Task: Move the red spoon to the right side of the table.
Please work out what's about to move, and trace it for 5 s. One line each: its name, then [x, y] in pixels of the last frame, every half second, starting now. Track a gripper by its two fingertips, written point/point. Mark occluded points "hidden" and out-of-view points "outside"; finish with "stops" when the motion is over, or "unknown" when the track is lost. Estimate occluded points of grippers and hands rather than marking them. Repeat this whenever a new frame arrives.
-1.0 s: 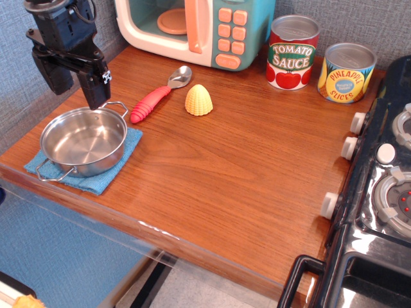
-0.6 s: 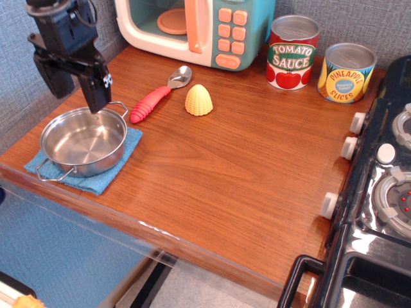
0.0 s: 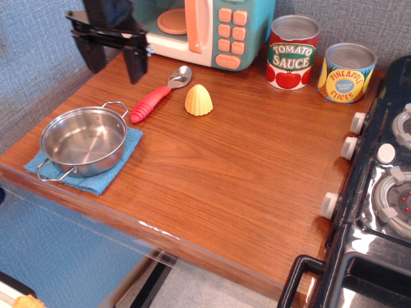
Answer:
red-handled spoon: [161, 94] [161, 94] [161, 94] [158, 94] [158, 77] [179, 51] [216, 113] [249, 155] [256, 173] stops
black robot gripper: [96, 71]/[136, 82] [118, 94]/[155, 107] [130, 107]/[164, 119] [138, 104]/[159, 111] [139, 87]/[157, 92] [160, 58]/[177, 65] [191, 127]/[211, 135] [227, 169]/[248, 177] [234, 185]/[261, 196] [202, 159]/[245, 181] [154, 138]/[193, 161]

